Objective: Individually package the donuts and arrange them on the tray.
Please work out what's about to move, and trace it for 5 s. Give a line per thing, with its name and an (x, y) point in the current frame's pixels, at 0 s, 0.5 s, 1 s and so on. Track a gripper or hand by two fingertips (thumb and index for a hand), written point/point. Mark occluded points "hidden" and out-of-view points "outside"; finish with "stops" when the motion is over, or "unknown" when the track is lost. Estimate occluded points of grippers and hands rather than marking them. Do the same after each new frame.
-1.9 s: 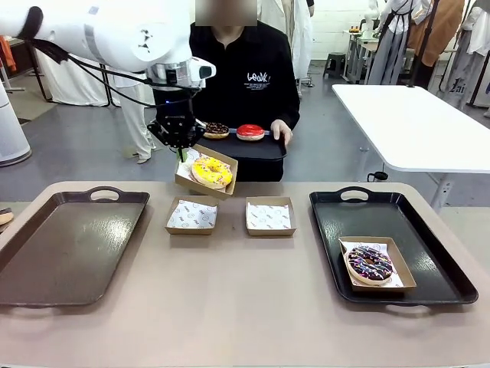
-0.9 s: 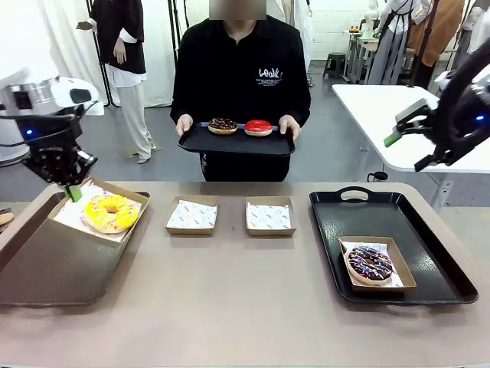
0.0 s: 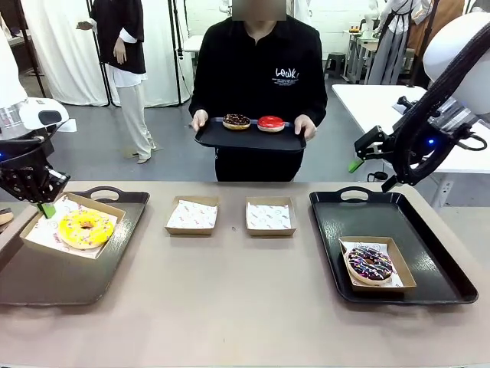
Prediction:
yellow frosted donut: (86, 228) (86, 228) (80, 232) (57, 248) (49, 258) (49, 258) (49, 258) (53, 258) (62, 256) (71, 256) (78, 258)
paper-lined cardboard box: (73, 225) (73, 225) (68, 229) (45, 248) (37, 258) (37, 258) (37, 258) (41, 258) (50, 257) (59, 256) (66, 258)
red glazed donut: (270, 123) (268, 123) (266, 123) (264, 123) stops
chocolate sprinkle donut: (236, 121) (234, 122) (232, 122) (230, 122) stops
hand on the left: (201, 126)/(197, 131) (199, 126)/(194, 131) (196, 127)/(192, 133) (194, 127)/(191, 133) stops
hand on the right: (297, 133)/(306, 140) (295, 133)/(304, 139) (291, 134)/(302, 139) (289, 133)/(300, 137) (287, 132)/(298, 137) stops
robot's left gripper: (50, 215)/(49, 215) (50, 215)/(49, 215) (46, 216)/(46, 216) (21, 236)/(20, 236) (11, 246)/(11, 246) (12, 247)/(11, 247) (12, 247)/(11, 247) (12, 247)/(11, 247) (20, 245)/(20, 245) (34, 250)/(34, 250) (44, 252)/(43, 252)
robot's right gripper: (382, 190)/(351, 171) (383, 190)/(352, 171) (382, 190)/(349, 172) (346, 177)/(310, 166) (310, 185)/(275, 181) (305, 194)/(273, 191) (305, 207)/(274, 206) (306, 207)/(275, 206) (304, 211)/(273, 210) (307, 216)/(276, 214) (308, 218)/(277, 217)

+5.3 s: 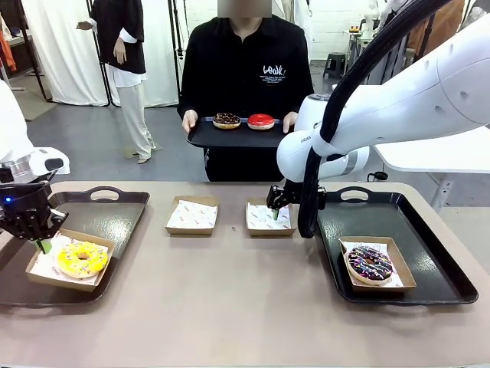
paper-lined cardboard box: (270, 216) (270, 216) (270, 216) (269, 217) (269, 211) (271, 194) (273, 178) (270, 168) (263, 161) stops
red glazed donut: (261, 122) (261, 122) (261, 122) (261, 122) (261, 122) (262, 123) (262, 125) (263, 125) (263, 126) (266, 114) (252, 130)
hand on the right: (286, 132)/(296, 136) (286, 132)/(296, 136) (286, 132)/(296, 136) (286, 132)/(296, 136) (284, 130)/(295, 135) (281, 126)/(292, 132) (278, 122)/(289, 129) (267, 122)/(274, 127) (252, 124)/(250, 127) (255, 116)/(251, 114) (242, 127)/(238, 130)
robot's left gripper: (46, 251)/(46, 251) (49, 251)/(49, 251) (60, 251)/(47, 250) (70, 249)/(35, 248) (71, 248)/(32, 246) (68, 241)/(30, 243) (7, 199)/outside outside outside stops
robot's right gripper: (307, 220)/(276, 218) (305, 220)/(274, 219) (291, 223)/(286, 223) (290, 223)/(288, 223) (289, 222)/(289, 222) (289, 214)/(288, 214) (298, 184)/(297, 184) (291, 167)/(291, 167) (287, 165)/(287, 165) stops

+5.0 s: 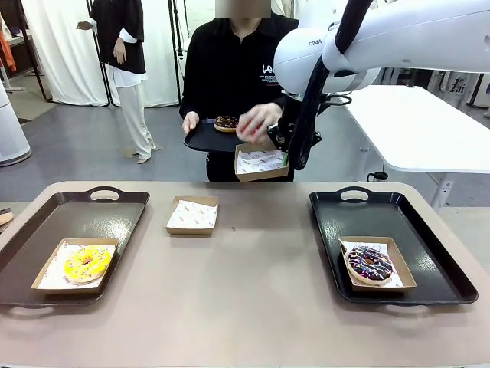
paper-lined cardboard box: (262, 160) (262, 162) (262, 163) (264, 162) (273, 160) (337, 166) (357, 181) (358, 183) (358, 182) (358, 183) (357, 190)
red glazed donut: (252, 130) (259, 161) (260, 161) (261, 161) (270, 160) (330, 166) (350, 182) (351, 185) (351, 184) (351, 185) (350, 191)
chocolate sprinkle donut: (227, 124) (225, 125) (220, 126) (214, 128) (210, 133) (210, 130) (221, 127) (228, 124) stops
small black serving tray: (240, 136) (236, 138) (231, 139) (228, 141) (224, 146) (224, 143) (237, 140) (243, 137) stops
hand on the left: (191, 128)/(187, 133) (189, 129)/(184, 134) (185, 130)/(179, 135) (179, 134)/(174, 139) (173, 140)/(168, 145) (174, 137)/(169, 143) (186, 134)/(181, 140) (194, 130)/(189, 136) stops
hand on the right: (242, 127)/(238, 130) (244, 152)/(241, 158) (273, 117)/(278, 121) (275, 134)/(285, 141) (273, 140)/(283, 146) (273, 139)/(283, 146) (281, 136)/(292, 142) (287, 136)/(299, 140) stops
robot's left gripper: outside outside outside outside outside (17, 150)/(0, 180) (100, 151)/(69, 170) (135, 177)/(101, 186) (141, 182)/(107, 188) (140, 181)/(107, 188) (151, 176)/(117, 181)
robot's right gripper: (286, 164)/(286, 164) (287, 164)/(286, 164) (287, 164)/(286, 164) (287, 164)/(286, 164) (296, 162)/(296, 162) (360, 167)/(359, 166) (382, 183)/(382, 183) (382, 186)/(382, 186) (383, 185)/(382, 185) (383, 185)/(382, 185) (381, 193)/(381, 193)

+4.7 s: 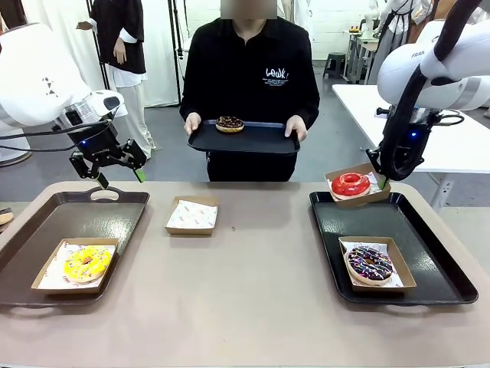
paper-lined cardboard box: (358, 184) (357, 193) (354, 198) (351, 203) (350, 205) (349, 205) (349, 205) (350, 207) stops
red glazed donut: (351, 186) (350, 195) (348, 200) (345, 204) (345, 206) (344, 206) (344, 206) (344, 208) stops
robot's left gripper: (141, 181)/(108, 187) (160, 176)/(126, 180) (174, 184)/(141, 187) (178, 190)/(146, 193) (180, 193)/(148, 196) (182, 198)/(150, 200) (183, 205)/(152, 206) (180, 209)/(159, 209) (178, 211)/(161, 211) (171, 216)/(168, 216) (170, 215)/(170, 215)
robot's right gripper: (382, 187)/(382, 187) (381, 196)/(381, 196) (376, 199)/(375, 199) (373, 206)/(372, 206) (373, 207)/(373, 207) (373, 208)/(373, 208) (373, 208)/(372, 208) (376, 207)/(368, 207) (381, 207)/(364, 206) (387, 206)/(358, 204) (389, 205)/(356, 203)

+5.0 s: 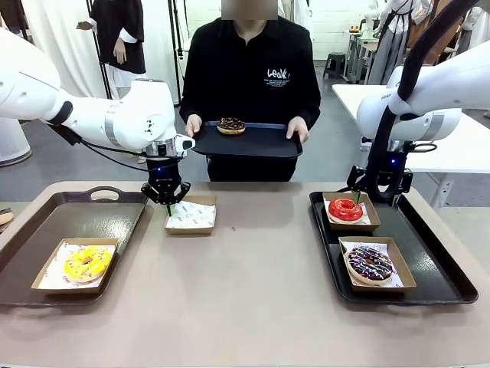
paper-lined cardboard box: (191, 215) (191, 193) (192, 171) (193, 153) (193, 153) (192, 153) (192, 153) (192, 153) (192, 155) (192, 155) (168, 155)
chocolate sprinkle donut: (231, 126) (230, 126) (230, 126) (229, 125) (228, 123) (228, 121) (221, 128) (205, 147) (195, 158) (196, 159) (172, 160)
small black serving tray: (247, 140) (245, 140) (243, 141) (242, 141) (241, 140) (240, 139) (237, 140) (232, 142) (230, 144) (228, 146) (225, 148)
hand on the left: (197, 131)/(191, 137) (196, 130)/(191, 136) (195, 129)/(190, 135) (194, 129)/(189, 134) (193, 128)/(188, 134) (192, 128)/(187, 134) (190, 128)/(185, 134) (186, 129)/(181, 135) (184, 130)/(179, 136) (181, 133)/(176, 139) (175, 138)/(171, 143)
hand on the right: (289, 138)/(302, 143) (290, 133)/(301, 139) (291, 129)/(300, 135) (287, 125)/(292, 131) (259, 122)/(260, 125) (231, 120)/(228, 119) (208, 125)/(202, 123) (191, 137)/(185, 143) (214, 136)/(212, 148) (268, 138)/(275, 145) (271, 147)/(281, 151)
robot's left gripper: (170, 215)/(170, 215) (167, 188)/(167, 188) (165, 149)/(165, 149) (169, 146)/(169, 146) (168, 146)/(168, 146) (168, 145)/(168, 145) (168, 145)/(168, 145) (168, 145)/(168, 145) (168, 145)/(168, 145) (168, 145)/(168, 145) (162, 146)/(161, 146)
robot's right gripper: (389, 205)/(356, 203) (403, 195)/(372, 184) (450, 203)/(435, 177) (485, 211)/(487, 177) (488, 218)/outside stops

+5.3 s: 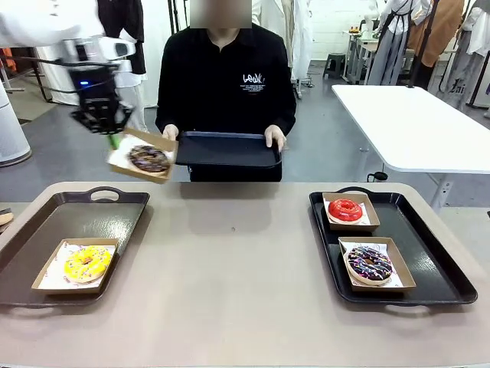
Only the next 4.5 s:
paper-lined cardboard box: (143, 155) (101, 172) (76, 182) (79, 183) (88, 194) (101, 207) (105, 209) (108, 212) (107, 215) (106, 218)
chocolate sprinkle donut: (149, 160) (107, 177) (84, 188) (86, 190) (94, 200) (106, 213) (111, 215) (113, 217) (112, 219) (111, 221)
small black serving tray: (224, 149) (240, 146) (269, 138) (310, 125) (335, 116) (360, 116) (392, 128) (414, 139) (420, 141) (420, 141)
hand on the left: (172, 140)/(168, 145) (188, 142)/(185, 149) (222, 138)/(224, 148) (279, 128)/(286, 139) (324, 121)/(333, 130) (368, 121)/(372, 129) (402, 133)/(406, 143) (419, 141)/(433, 156) (424, 142)/(440, 155) (423, 142)/(437, 154)
hand on the right: (269, 146)/(279, 151) (281, 140)/(291, 144) (301, 128)/(312, 131) (327, 113)/(336, 113) (337, 104)/(343, 104) (346, 104)/(350, 103) (366, 113)/(373, 112) (384, 122)/(395, 120) (390, 126)/(403, 121) (390, 127)/(402, 122)
robot's left gripper: (118, 148)/(118, 148) (54, 172)/(53, 172) (49, 176)/(48, 176) (49, 176)/(49, 176) (63, 187)/(63, 187) (79, 202)/(78, 202) (81, 201)/(81, 201) (84, 205)/(84, 205) (90, 204)/(78, 204) (99, 201)/(68, 201)

